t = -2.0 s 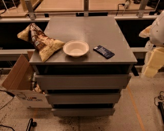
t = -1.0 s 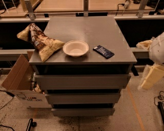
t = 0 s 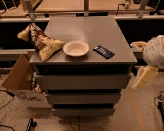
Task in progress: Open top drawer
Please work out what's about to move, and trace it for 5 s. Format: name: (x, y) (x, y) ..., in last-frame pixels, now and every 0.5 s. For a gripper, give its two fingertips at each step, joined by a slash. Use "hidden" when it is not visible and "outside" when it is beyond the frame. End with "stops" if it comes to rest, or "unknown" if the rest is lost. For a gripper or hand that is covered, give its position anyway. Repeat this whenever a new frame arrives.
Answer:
robot gripper: (130, 45)/(133, 88) (122, 51)/(126, 92) (114, 57)/(119, 96) (107, 62)/(114, 99) (105, 64)/(112, 101) (103, 67)/(110, 103) (101, 69)/(109, 103) (102, 69)/(109, 102) (102, 70)/(109, 102) (102, 71)/(108, 100) (102, 73)/(105, 94)

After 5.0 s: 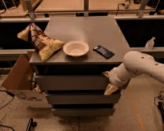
grey top drawer: (83, 79) (83, 83) (83, 88) stops
robot gripper: (102, 73)/(105, 94) (102, 82)/(105, 98) (100, 86)/(105, 104) (102, 79)/(110, 110) (107, 69)/(116, 110) (107, 67)/(114, 100) (107, 71)/(111, 88) (108, 76)/(109, 81) (106, 79)/(106, 81) (103, 83)/(103, 85) (100, 87)/(101, 89)

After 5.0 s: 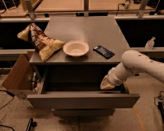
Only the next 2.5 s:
grey top drawer: (83, 89) (83, 89) (83, 92) (83, 94) (84, 95) (83, 96)
robot gripper: (100, 87)/(101, 89) (97, 91)/(98, 93) (93, 94)/(95, 97) (93, 98)/(95, 101) (94, 101)/(95, 104) (98, 96)/(99, 100)

